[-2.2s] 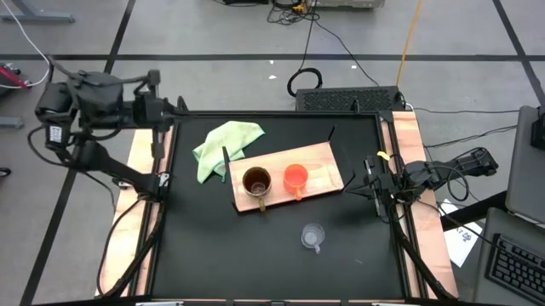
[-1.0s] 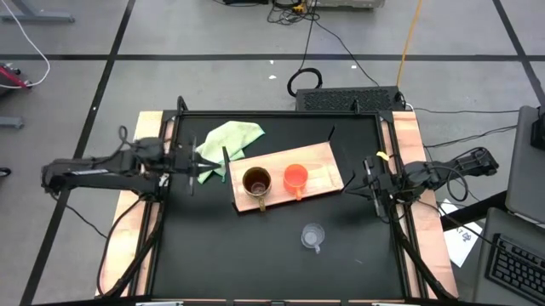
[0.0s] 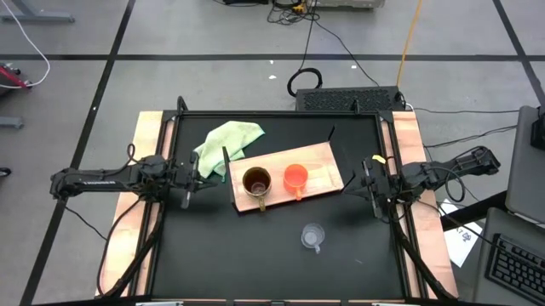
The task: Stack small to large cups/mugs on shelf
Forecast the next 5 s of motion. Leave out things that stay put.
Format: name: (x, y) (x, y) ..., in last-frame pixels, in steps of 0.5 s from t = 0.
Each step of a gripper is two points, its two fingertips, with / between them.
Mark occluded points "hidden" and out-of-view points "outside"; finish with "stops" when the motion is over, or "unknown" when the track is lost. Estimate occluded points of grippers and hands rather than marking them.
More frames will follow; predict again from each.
small clear cup: (313, 237) (313, 237) (313, 237) (313, 237) (313, 237) (313, 237) (313, 237) (313, 238) (314, 238) (313, 236) (316, 220)
right gripper: (342, 191)/(343, 194) (344, 196)/(345, 200) (330, 209)/(331, 212) (319, 219)/(321, 222) (315, 226)/(317, 228) (312, 229)/(316, 235) (310, 227)/(317, 237) (311, 229)/(315, 236) (312, 230)/(315, 235) (310, 229)/(312, 232) (310, 213)/(312, 216)

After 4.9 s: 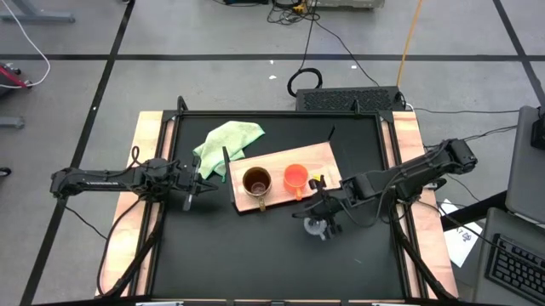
small clear cup: (316, 224) (317, 201) (320, 194) (323, 188) (326, 182) (324, 182) (322, 178) stops
right gripper: (311, 218)/(313, 221) (309, 195)/(310, 198) (314, 187)/(315, 190) (319, 179)/(319, 183) (324, 172)/(324, 175) (323, 171)/(323, 174) (321, 167)/(322, 171) (321, 164)/(322, 172) (328, 162)/(329, 171) (336, 160)/(337, 168) (345, 158)/(346, 166)

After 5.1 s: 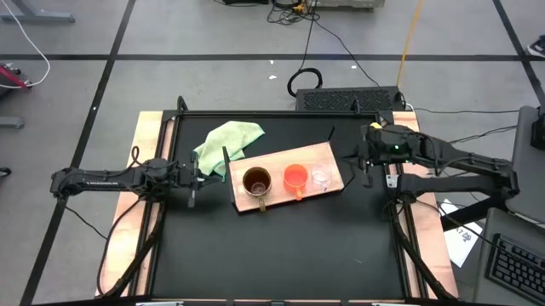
right gripper: (347, 157)/(347, 166) (348, 162)/(348, 168) (349, 167)/(349, 171) (345, 173)/(345, 175) (343, 183)/(343, 186) (346, 193)/(347, 196) (348, 197)/(349, 200) (346, 196)/(347, 199) stops

